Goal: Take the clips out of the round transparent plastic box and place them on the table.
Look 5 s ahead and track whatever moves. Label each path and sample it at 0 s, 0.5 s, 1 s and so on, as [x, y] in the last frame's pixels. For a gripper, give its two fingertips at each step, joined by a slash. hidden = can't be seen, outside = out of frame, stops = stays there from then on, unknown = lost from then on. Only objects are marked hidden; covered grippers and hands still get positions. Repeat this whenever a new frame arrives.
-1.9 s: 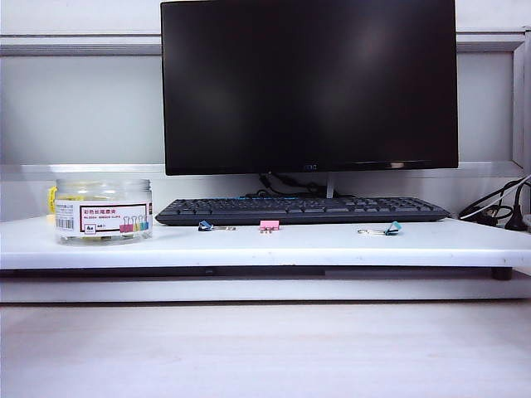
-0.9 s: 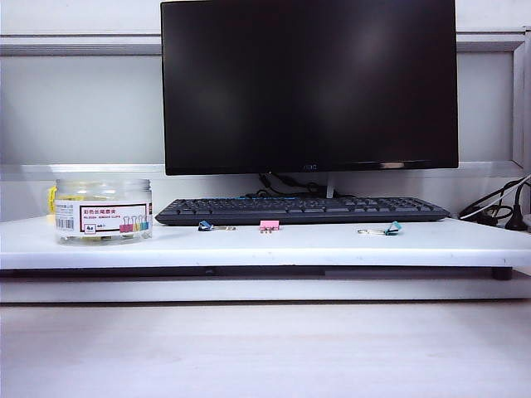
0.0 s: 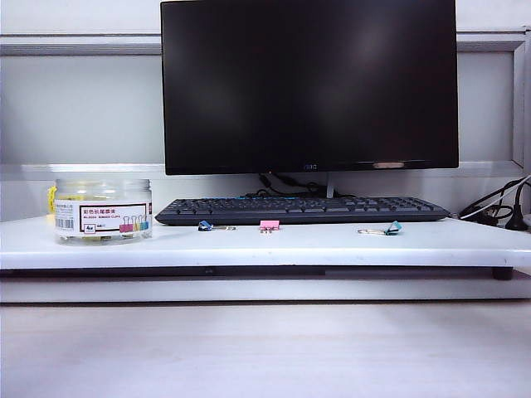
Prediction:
round transparent plastic box: [103, 211] [103, 211] [103, 211] [103, 211] [103, 211] [103, 211] [103, 211] [103, 211] [102, 212] [89, 213] [89, 213]
yellow binder clip: [95, 234] [95, 234] [95, 234] [95, 234] [95, 234] [95, 234] [95, 234] [95, 234] [94, 234] [80, 236] [77, 236]
robot's left gripper: outside outside outside [92, 132]/[124, 115] [85, 155]/[115, 154] [98, 180]/[126, 181] [90, 185]/[116, 187] [92, 187]/[119, 187] [97, 186]/[121, 185] [97, 214]/[117, 214] [103, 219]/[122, 219]
robot's right gripper: outside outside outside outside outside outside outside [365, 32]/[375, 48] [288, 35]/[294, 54] [245, 13]/[250, 37] [243, 36]/[248, 58]

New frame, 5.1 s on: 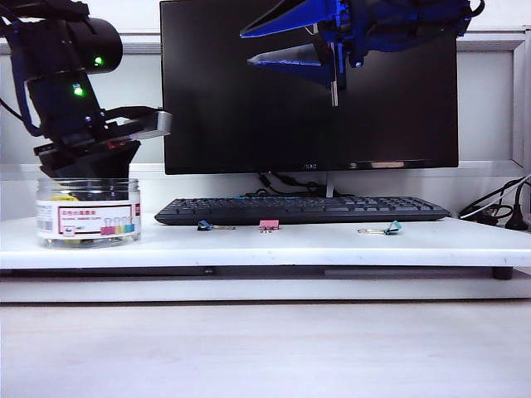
round transparent plastic box: [89, 213] [97, 212] [86, 212] [83, 212] [83, 212] [81, 212] [71, 213] stops
yellow binder clip: [77, 236] [86, 235] [74, 235] [71, 235] [71, 235] [68, 236] [60, 237] [66, 235] [66, 235] [68, 235] [75, 235]
robot's left gripper: [105, 220]/[125, 220] [113, 219]/[132, 219] [107, 220]/[127, 217] [99, 210]/[119, 206] [100, 212]/[121, 206] [92, 214]/[112, 210] [85, 227]/[105, 225] [92, 230]/[98, 229] [95, 233]/[103, 233] stops

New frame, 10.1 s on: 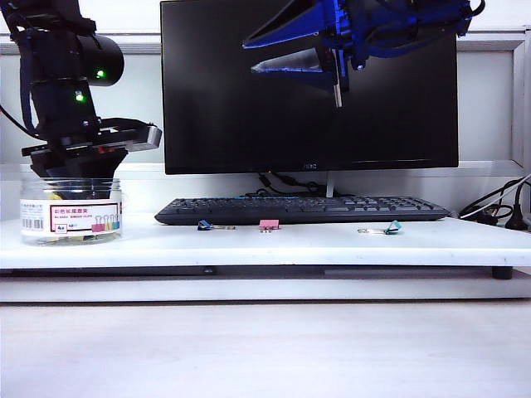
yellow binder clip: [75, 235] [75, 235] [75, 235] [75, 235] [75, 235] [75, 235] [78, 234] [83, 234] stops
robot's left gripper: [89, 222]/[104, 222] [91, 222]/[106, 222] [93, 222]/[103, 222] [96, 202]/[99, 202] [89, 203]/[94, 203] [86, 204]/[100, 203] [88, 223]/[101, 221] [98, 223]/[99, 223] [96, 217]/[98, 216] [95, 183]/[97, 183] [96, 200]/[110, 198]

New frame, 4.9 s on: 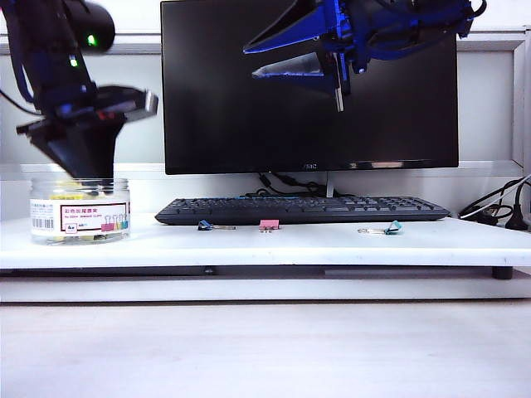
yellow binder clip: [85, 233] [85, 233] [85, 233] [85, 233] [85, 233] [85, 233] [85, 233] [84, 233] [81, 233] [91, 230] [101, 196]
robot's left gripper: [96, 196]/[111, 193] [97, 223]/[111, 221] [105, 224]/[116, 222] [109, 223]/[113, 223] [110, 223]/[113, 222] [112, 190]/[114, 190] [101, 192]/[108, 191] [86, 223]/[103, 222] [94, 231]/[109, 232] [104, 230]/[106, 230] [103, 203]/[105, 203]

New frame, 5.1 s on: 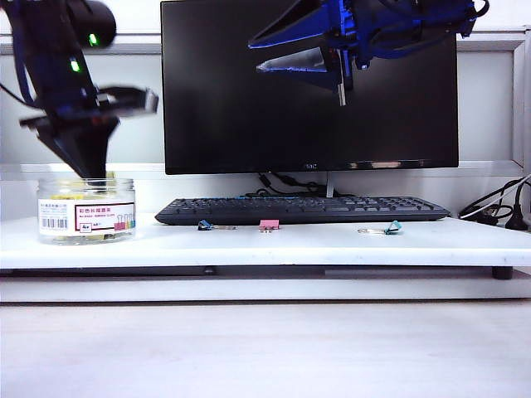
yellow binder clip: [105, 182] [153, 124] [195, 198] [204, 219] [204, 226] stops
robot's left gripper: [100, 189]/[102, 189] [144, 127]/[146, 127] [193, 208]/[196, 207] [202, 233]/[206, 233] [207, 179]/[223, 175] [89, 150]/[107, 146] [77, 163]/[96, 162] [84, 198]/[100, 197] [81, 225]/[102, 224] [76, 227]/[98, 226] [65, 237]/[88, 238]
robot's right gripper: [250, 45]/[256, 65] [262, 48]/[267, 67] [298, 59]/[303, 78] [301, 73]/[306, 91] [287, 66]/[292, 84] [240, 62]/[252, 75] [244, 71]/[255, 83] [239, 69]/[251, 82] stops

